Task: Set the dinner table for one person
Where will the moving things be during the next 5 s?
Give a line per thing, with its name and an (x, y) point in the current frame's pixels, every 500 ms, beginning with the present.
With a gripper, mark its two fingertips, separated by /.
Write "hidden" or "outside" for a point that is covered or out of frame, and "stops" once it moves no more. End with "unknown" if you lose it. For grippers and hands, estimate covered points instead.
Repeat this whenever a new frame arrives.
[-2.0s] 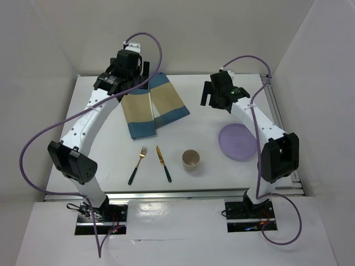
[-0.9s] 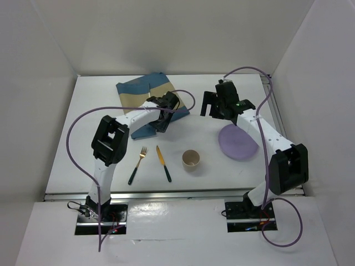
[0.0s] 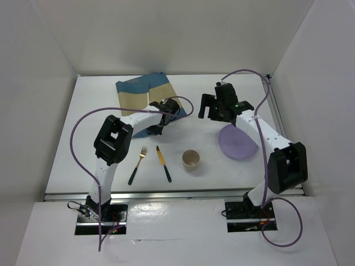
blue and tan striped cloth placemat: (150, 104) (150, 103) (152, 103) (150, 97) (152, 99) (155, 106) (165, 92) (165, 65) (162, 81) (171, 109) (172, 115)
robot's left gripper: (148, 133)/(148, 133) (142, 120)/(142, 120) (130, 106)/(130, 106) (120, 101)/(120, 101) (102, 74)/(102, 74) (93, 72)/(93, 72) (110, 66)/(110, 66) (106, 61)/(106, 61) (94, 56)/(94, 56) (117, 80)/(126, 73) (124, 104)/(130, 100)
robot's right gripper: (200, 115)/(217, 118) (184, 119)/(198, 123) (177, 113)/(184, 117) (184, 113)/(184, 113) (203, 76)/(203, 76) (217, 72)/(217, 72) (207, 55)/(207, 55) (216, 45)/(216, 45) (225, 43)/(225, 43) (204, 66)/(214, 71) (211, 97)/(214, 98)

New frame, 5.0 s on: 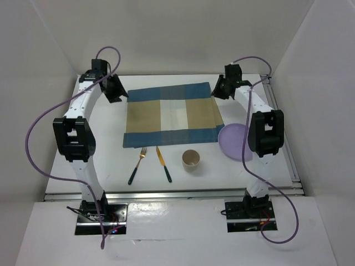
blue and tan striped cloth placemat: (172, 115) (170, 113) (164, 111) stops
robot's left gripper: (122, 101)/(129, 97) (134, 127)/(138, 125) (122, 117)/(127, 114) (101, 126)/(111, 118) (108, 125)/(114, 120) (110, 127)/(114, 124) (111, 127)/(111, 127) (109, 119)/(109, 119) (108, 135)/(115, 127) (111, 129)/(117, 123) (115, 125)/(115, 125)
robot's right gripper: (211, 95)/(214, 96) (207, 118)/(207, 118) (194, 120)/(194, 120) (196, 120)/(202, 122) (196, 141)/(204, 145) (194, 138)/(202, 143) (195, 137)/(202, 141) stops

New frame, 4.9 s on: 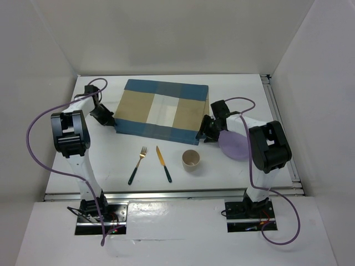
blue and tan striped cloth placemat: (163, 111) (163, 111) (163, 111) (163, 109) (165, 106) (168, 106) (169, 108) (170, 104) (172, 104) (172, 108) (170, 110)
robot's left gripper: (115, 125)/(115, 125) (114, 119)/(114, 119) (116, 116)/(116, 116) (115, 109)/(115, 109) (118, 94)/(118, 94) (127, 91)/(127, 91) (132, 128)/(132, 128) (128, 91)/(128, 91) (135, 106)/(135, 106) (136, 122)/(136, 122) (131, 123)/(131, 123)
robot's right gripper: (197, 137)/(205, 141) (196, 137)/(205, 141) (191, 142)/(195, 144) (195, 129)/(195, 129) (200, 86)/(200, 86) (210, 90)/(210, 90) (210, 127)/(210, 127) (210, 82)/(210, 82) (212, 100)/(212, 100) (214, 113)/(214, 113) (216, 122)/(216, 122)

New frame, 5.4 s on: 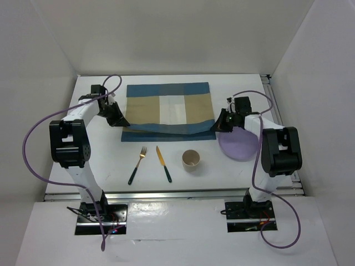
blue and tan striped cloth placemat: (169, 112) (167, 113) (167, 114) (167, 114) (169, 117) (170, 120) (169, 121) (169, 121) (170, 121) stops
beige cup: (191, 160) (191, 160) (191, 160) (191, 160) (191, 160) (191, 160) (191, 160) (191, 154) (194, 129) (203, 90) (204, 93)
robot's left gripper: (128, 125)/(128, 125) (118, 133)/(125, 129) (112, 135)/(120, 130) (129, 123)/(131, 123) (130, 136)/(132, 135) (128, 139)/(134, 137) (124, 116)/(132, 113) (120, 115)/(128, 111) (132, 113)/(139, 109) (134, 113)/(143, 109) (124, 103)/(136, 97)
robot's right gripper: (212, 129)/(212, 129) (206, 136)/(211, 137) (209, 129)/(212, 130) (205, 132)/(205, 132) (208, 139)/(208, 139) (211, 138)/(214, 139) (192, 143)/(207, 144) (197, 159)/(201, 159) (201, 119)/(201, 119) (213, 91)/(213, 91) (213, 95)/(213, 95)

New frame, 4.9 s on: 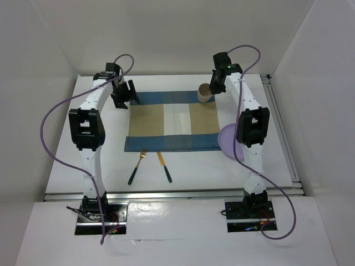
gold fork with dark handle: (138, 165) (138, 165) (138, 165) (137, 165) (136, 164) (143, 143) (144, 116) stops
purple plate: (239, 142) (239, 142) (239, 142) (239, 142) (239, 142) (239, 142) (239, 142) (237, 141) (230, 121) (200, 117) (170, 119)
robot's left gripper: (128, 108)/(139, 103) (123, 105)/(136, 100) (126, 136)/(140, 134) (128, 168)/(143, 166) (135, 178)/(136, 177) (144, 154)/(146, 153) (143, 125)/(145, 125) (137, 126)/(148, 125) (131, 106)/(144, 103) (129, 137)/(142, 133) (125, 146)/(138, 141)
robot's right gripper: (213, 93)/(213, 93) (208, 94)/(212, 96) (203, 80)/(218, 85) (213, 83)/(228, 87) (212, 133)/(225, 136) (233, 138)/(244, 145) (247, 148)/(254, 160) (244, 152)/(248, 160) (249, 145)/(249, 145) (193, 126)/(193, 126) (184, 123)/(190, 126)

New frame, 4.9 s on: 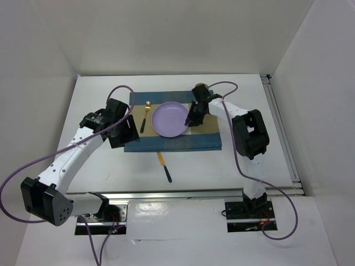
gold knife with dark handle: (164, 164) (164, 164) (164, 164) (169, 165) (177, 165) (177, 165) (175, 165) (189, 144) (201, 122) stops
robot's left gripper: (125, 145)/(138, 140) (122, 148)/(137, 143) (117, 144)/(132, 138) (116, 141)/(131, 136) (118, 136)/(133, 131) (119, 136)/(134, 130) (119, 136)/(134, 130) (121, 134)/(136, 129) (120, 133)/(135, 128) (121, 130)/(136, 126) (120, 125)/(135, 120)
robot's right gripper: (185, 124)/(189, 126) (167, 136)/(182, 136) (162, 174)/(172, 169) (176, 177)/(176, 177) (201, 153)/(202, 153) (181, 172)/(191, 165) (184, 177)/(184, 177) (194, 157)/(196, 156) (203, 133)/(205, 133) (197, 125)/(214, 124) (252, 114)/(268, 126)

